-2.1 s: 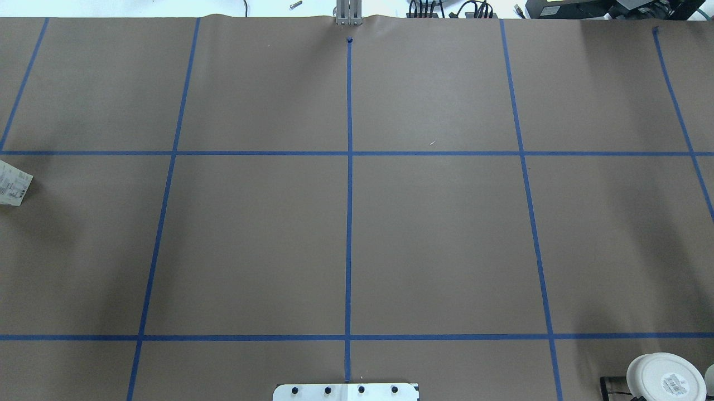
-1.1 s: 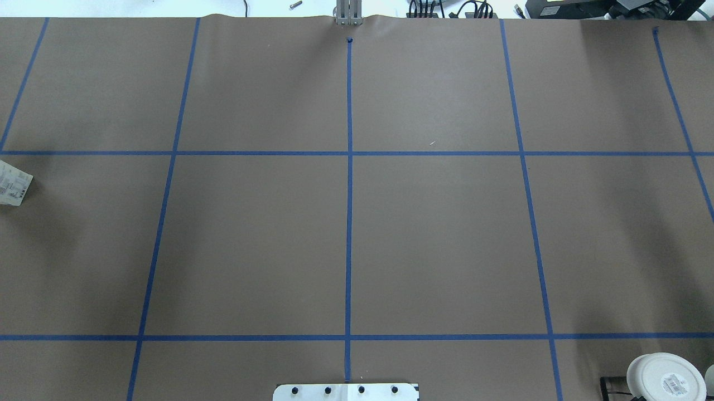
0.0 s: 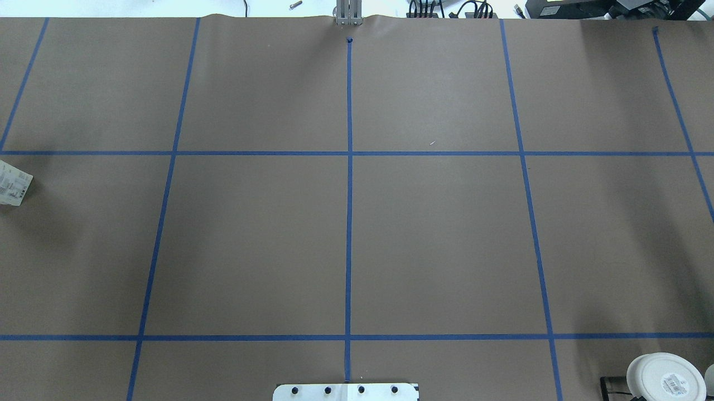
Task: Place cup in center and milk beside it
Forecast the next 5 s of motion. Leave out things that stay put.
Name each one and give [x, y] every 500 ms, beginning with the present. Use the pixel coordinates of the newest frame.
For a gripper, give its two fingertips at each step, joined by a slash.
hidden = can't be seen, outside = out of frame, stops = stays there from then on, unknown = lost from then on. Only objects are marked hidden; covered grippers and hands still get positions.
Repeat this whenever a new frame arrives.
white mug: hidden hidden hidden hidden hidden hidden [664, 166] [566, 167] [468, 168] [369, 187] hidden
right gripper: outside outside outside outside outside outside outside outside outside [352, 182]/[360, 184] [314, 201]/[322, 202]

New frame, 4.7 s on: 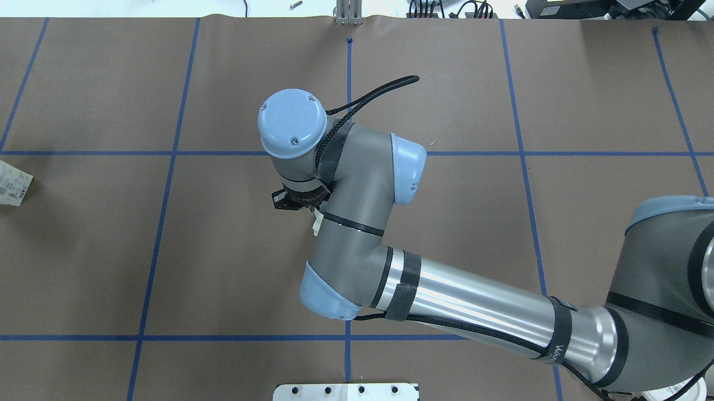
white mug: [331, 202] hidden hidden [348, 210] stops
right gripper: [311, 198]/[319, 199] [316, 203]/[324, 204] [321, 206]/[329, 207] [319, 197]/[333, 198] [371, 163]/[391, 161] [512, 106]/[531, 99] [657, 81]/[673, 70] outside outside outside outside

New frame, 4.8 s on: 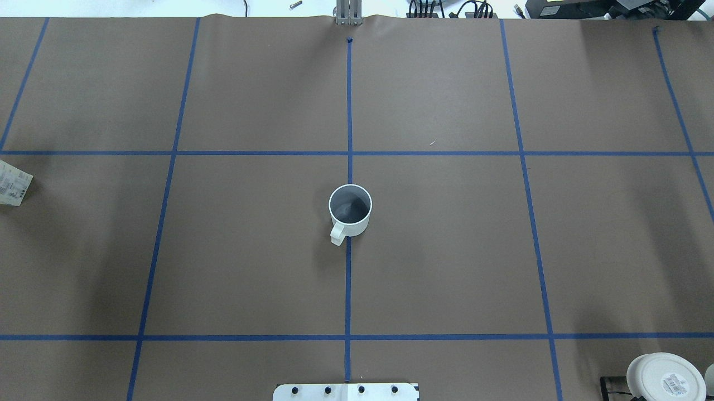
blue and white milk carton: [10, 183] [10, 183] [11, 181] [13, 175] [18, 158] [49, 148] [136, 167] [223, 186] [258, 193] [283, 198] [293, 202]
left gripper: outside outside outside outside outside outside outside [219, 163]/[219, 150] [243, 169]/[242, 157] [272, 177]/[269, 165] [284, 184]/[281, 172]

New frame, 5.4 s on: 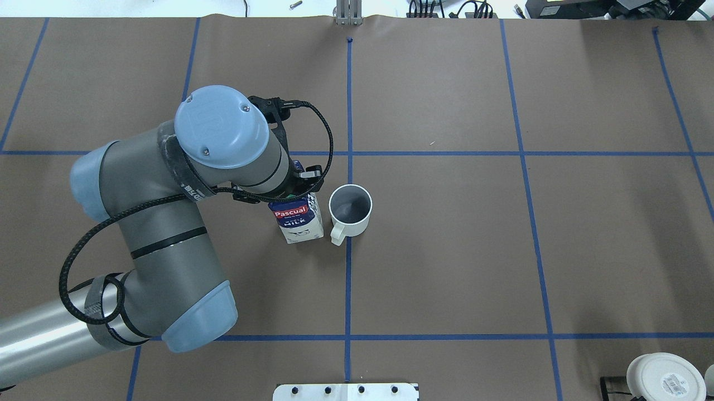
left gripper: [287, 189]/[283, 177] [282, 189]/[277, 166] [255, 169]/[251, 146] [227, 149]/[224, 126] [132, 118]/[129, 97] outside outside outside outside outside outside

